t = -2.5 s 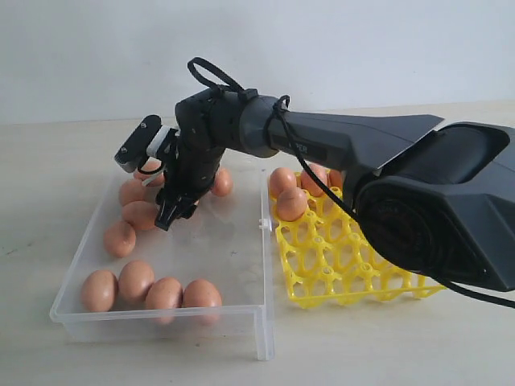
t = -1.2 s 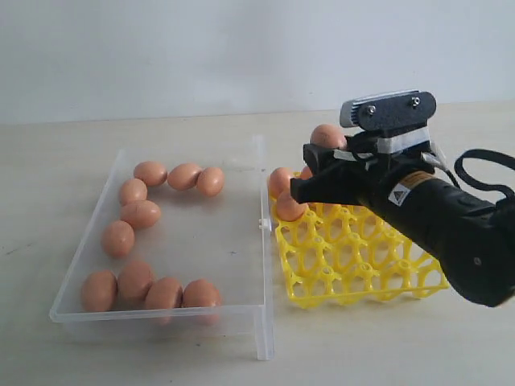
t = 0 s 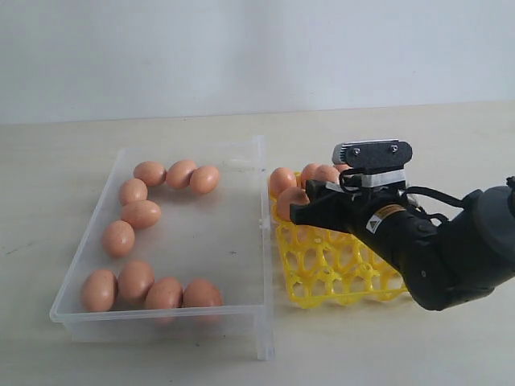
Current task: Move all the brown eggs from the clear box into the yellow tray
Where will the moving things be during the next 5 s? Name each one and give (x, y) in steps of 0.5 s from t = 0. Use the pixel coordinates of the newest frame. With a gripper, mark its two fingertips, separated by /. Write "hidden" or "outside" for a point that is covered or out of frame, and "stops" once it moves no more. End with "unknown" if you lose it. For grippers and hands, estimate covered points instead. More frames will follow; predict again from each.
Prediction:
brown egg: (326, 179) (319, 185) (317, 195) (319, 198) (319, 198) (319, 198) hidden hidden hidden hidden (319, 198)
brown egg: (141, 214) (141, 214) (141, 214) (141, 214) (141, 214) (141, 214) (145, 214) (151, 214) (193, 203) (286, 177) (380, 151)
robot's right gripper: (308, 187)/(340, 183) (302, 191)/(334, 188) (299, 189)/(340, 185) (308, 126)/(308, 125) (168, 184)/(199, 168) (121, 196)/(147, 170) (120, 210)/(150, 179) (137, 229)/(164, 196) (135, 214)/(158, 188) (174, 143)/(209, 124) (354, 155)/(395, 151)

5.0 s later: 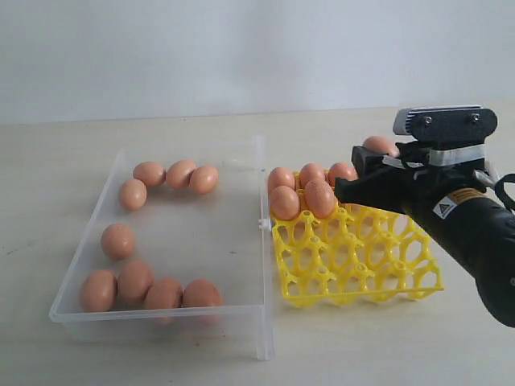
brown egg: (380, 151) (364, 170) (348, 188) hidden (352, 196) (352, 196) hidden hidden hidden (352, 196) (352, 196)
brown egg: (117, 241) (117, 241) (117, 241) (117, 241) (117, 241) (117, 241) (125, 232) (164, 187) (204, 141) (247, 110) (307, 139)
robot's right gripper: (354, 155)/(395, 151) (338, 176)/(374, 173) (331, 185)/(371, 182) (360, 96)/(384, 92) (256, 155)/(258, 154) (106, 228)/(147, 209) (97, 245)/(136, 228) (101, 245)/(139, 228) (98, 201)/(133, 184) (288, 125)/(326, 109) (389, 177)/(427, 174)

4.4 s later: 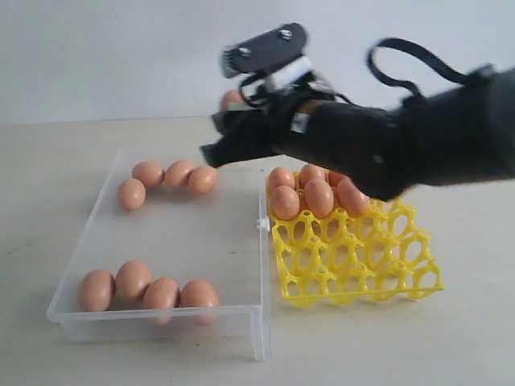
brown egg: (235, 105) (295, 133) (355, 161) (389, 181) (385, 186) (381, 192) (379, 195) stops
robot's right gripper: (218, 123)/(253, 106) (395, 168)/(434, 166) (376, 182)/(412, 179) (365, 184)/(399, 181) (358, 193)/(391, 188) (357, 168)/(396, 162) (363, 140)/(404, 131) (221, 134)/(257, 126) (184, 150)/(218, 161) (180, 168)/(214, 180) (191, 170)/(223, 180)

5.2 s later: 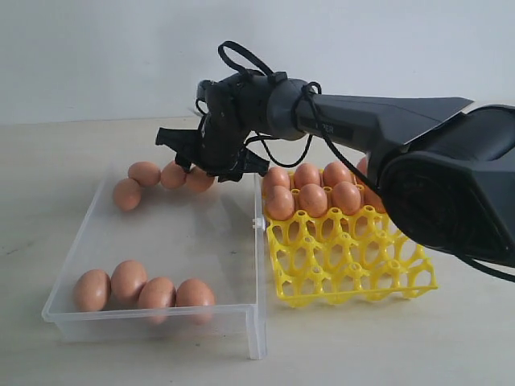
brown egg: (200, 179) (200, 179) hidden (271, 159) (300, 198) (296, 206) (288, 204) (283, 198) (280, 186) (285, 197) (292, 200)
robot's right gripper: (189, 168)/(222, 178) (190, 169)/(219, 175) (170, 125)/(203, 113) (265, 179)/(300, 163) (281, 212)/(314, 198) (277, 211)/(310, 199) (266, 208)/(298, 196) (269, 214)/(301, 202) (266, 196)/(298, 179) (268, 211)/(297, 192) (276, 210)/(306, 195)

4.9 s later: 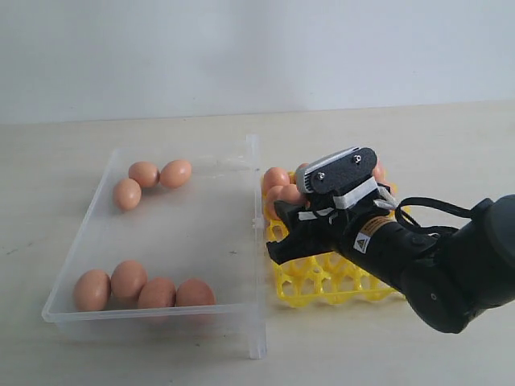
brown egg: (293, 199) (288, 212) (282, 224) stops
brown egg: (175, 174) (175, 174) (175, 174) (175, 174) (175, 174) (175, 174) (176, 174) (180, 175) (175, 148) (205, 109) (248, 142)
robot's right gripper: (277, 208)/(306, 193) (271, 217)/(299, 199) (273, 212)/(311, 189) (276, 149)/(277, 149) (152, 157)/(198, 164) (159, 157)/(194, 174) (168, 156)/(201, 172) (172, 163)/(200, 176) (160, 140)/(192, 138) (192, 129)/(225, 105) (304, 172)/(341, 161)

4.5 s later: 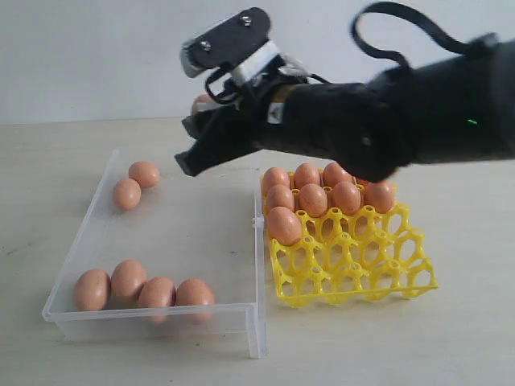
brown egg: (205, 109) (248, 142) (290, 176) (324, 203) (324, 208) (323, 216) (323, 223) (323, 223) hidden hidden hidden
brown egg: (126, 195) (126, 195) (126, 195) (126, 195) (126, 195) (126, 195) (126, 195) (126, 195) (126, 195) (124, 195) (125, 179)
robot's right gripper: (192, 129)/(225, 105) (304, 172)/(341, 161) (301, 212)/(335, 202) (303, 211)/(337, 200) (302, 209)/(344, 193) (299, 132)/(300, 132) (141, 177)/(180, 167) (108, 191)/(149, 190) (113, 190)/(152, 189) (108, 192)/(148, 193) (111, 184)/(143, 182)

